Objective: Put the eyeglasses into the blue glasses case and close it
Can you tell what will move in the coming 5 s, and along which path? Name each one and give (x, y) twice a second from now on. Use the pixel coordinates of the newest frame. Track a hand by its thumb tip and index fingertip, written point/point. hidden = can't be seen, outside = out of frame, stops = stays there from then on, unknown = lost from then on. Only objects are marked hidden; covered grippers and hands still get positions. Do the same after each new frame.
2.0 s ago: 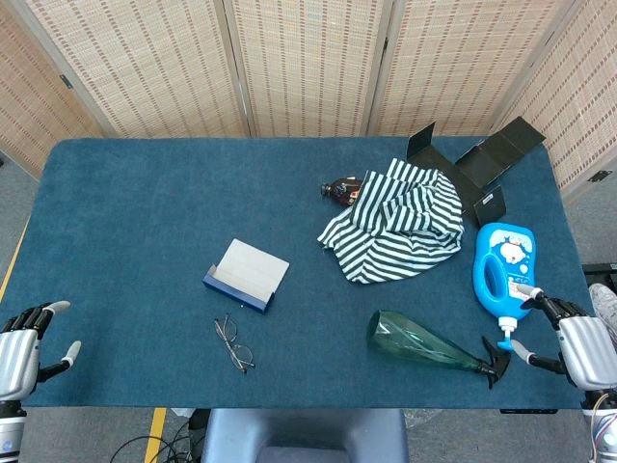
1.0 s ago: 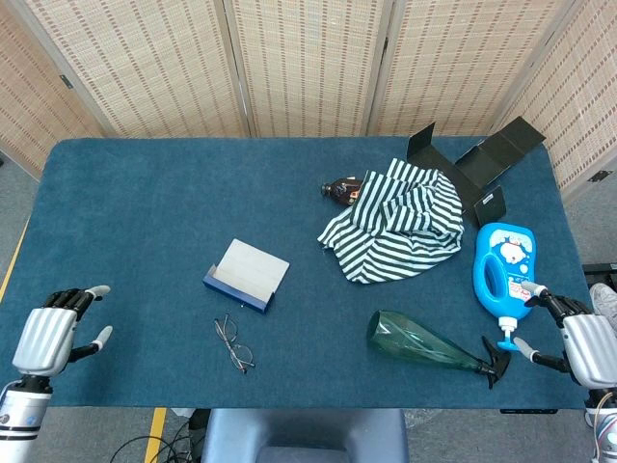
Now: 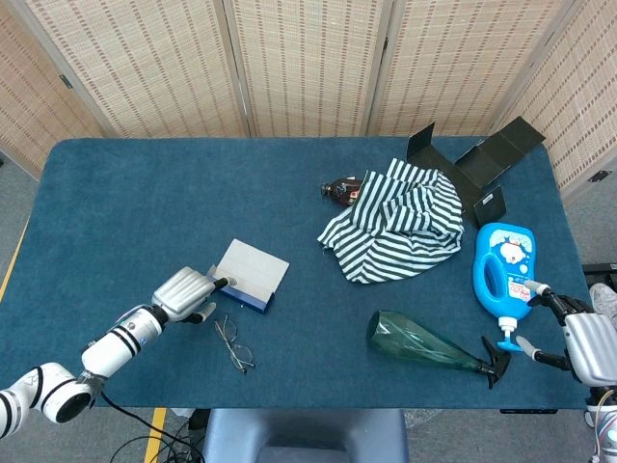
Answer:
blue glasses case: (247, 275) (247, 275) (218, 265) (173, 267) (171, 283) (171, 287) (165, 288) (137, 294) (121, 299) (133, 299) (159, 297)
left robot hand: (214, 305)/(234, 282) (209, 295)/(226, 274) (174, 280)/(186, 262) (141, 288)/(151, 269) (162, 308)/(175, 288) (197, 299)/(212, 281) (199, 291)/(213, 276) (162, 280)/(168, 263) (125, 286)/(131, 269) (128, 307)/(137, 288) (165, 304)/(176, 282)
right robot hand: (518, 338)/(524, 283) (522, 339)/(530, 285) (521, 339)/(529, 285) (519, 338)/(528, 284) (523, 340)/(533, 286) (528, 342)/(538, 288) (530, 343)/(541, 288) (527, 341)/(538, 288) (525, 341)/(535, 287) (525, 341)/(536, 287) (530, 343)/(541, 289)

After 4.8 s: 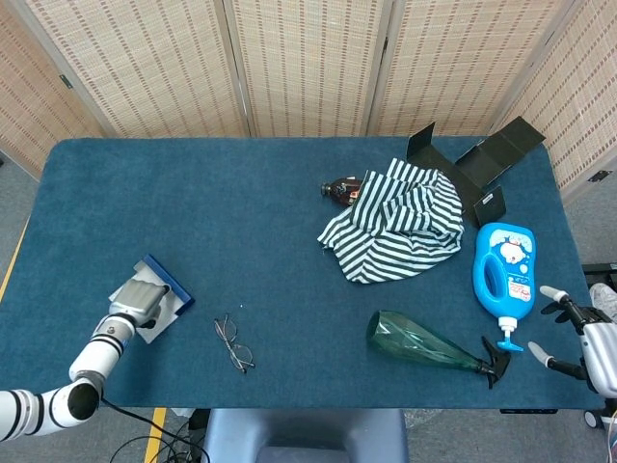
blue glasses case: (151, 298) (171, 295) (187, 293) (187, 292) (187, 284) (186, 279) stops
left robot hand: (159, 311)/(169, 290) (175, 295)/(187, 270) (191, 283)/(204, 254) (204, 284)/(218, 252) (212, 268)/(224, 231) (209, 277)/(223, 241) (211, 317)/(229, 286) (219, 350)/(237, 325) (227, 350)/(244, 330) (233, 346)/(247, 331) (233, 346)/(245, 333)

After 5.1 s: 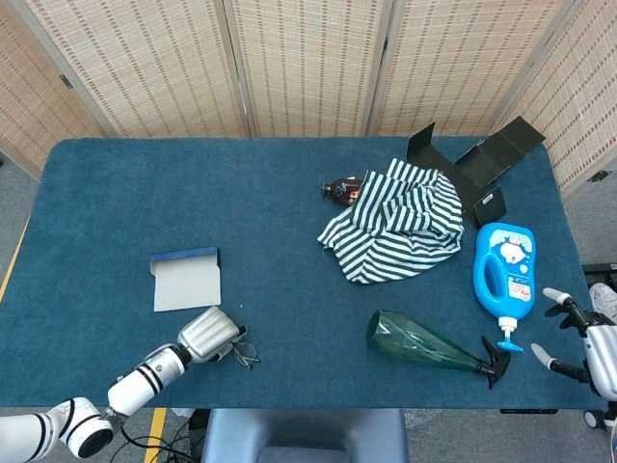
thin-framed eyeglasses: (235, 344) (235, 344) (227, 340) (206, 302) (191, 281) (188, 276) (188, 275) (189, 273) (184, 262) stops
left robot hand: (232, 346)/(245, 333) (232, 346)/(246, 333) (225, 340)/(232, 327) (204, 306)/(208, 288) (185, 291)/(191, 265) (181, 293)/(194, 254) (179, 292)/(195, 240) (180, 284)/(195, 232) (174, 272)/(182, 220) (179, 278)/(190, 226) (175, 277)/(185, 221)

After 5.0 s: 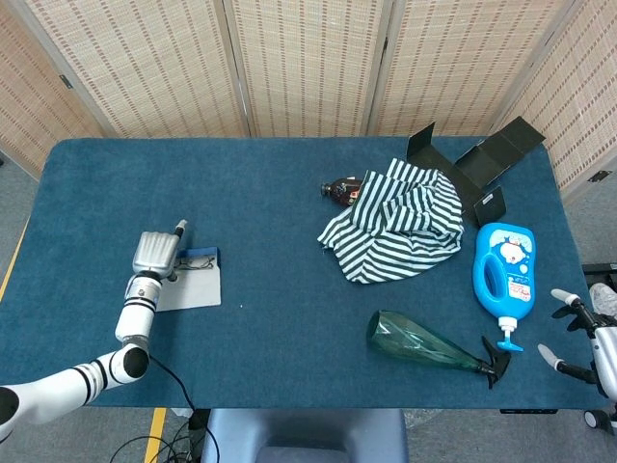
blue glasses case: (186, 279) (186, 279) (186, 279) (186, 279) (186, 278) (186, 275) (188, 269) (189, 262) (190, 259) (189, 268) (182, 288)
thin-framed eyeglasses: (185, 263) (185, 263) (185, 263) (185, 263) (185, 263) (187, 260) (188, 257) (189, 255) (190, 254) (189, 262) (183, 287)
left robot hand: (175, 277)/(185, 221) (182, 288)/(194, 230) (186, 313)/(196, 257) (183, 313)/(193, 259) (181, 313)/(189, 258) (178, 308)/(186, 253) (179, 298)/(183, 250) (182, 282)/(182, 255) (185, 278)/(183, 261) (184, 290)/(182, 273) (171, 307)/(172, 289)

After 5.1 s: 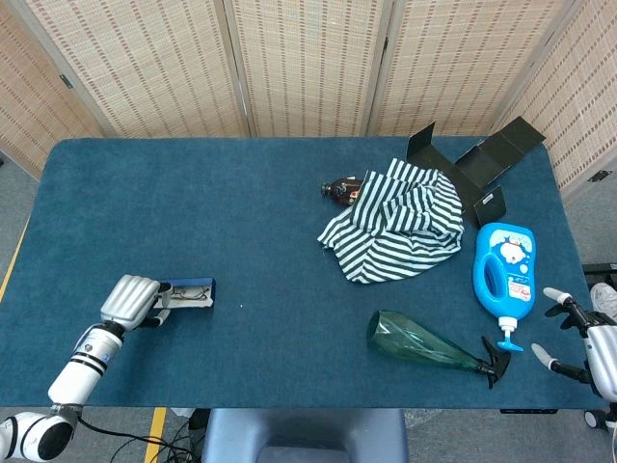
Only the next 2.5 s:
left robot hand: (168, 311)/(170, 292) (168, 289)/(170, 269) (164, 282)/(170, 260) (166, 296)/(176, 258) (174, 299)/(177, 267) (173, 298)/(183, 252)

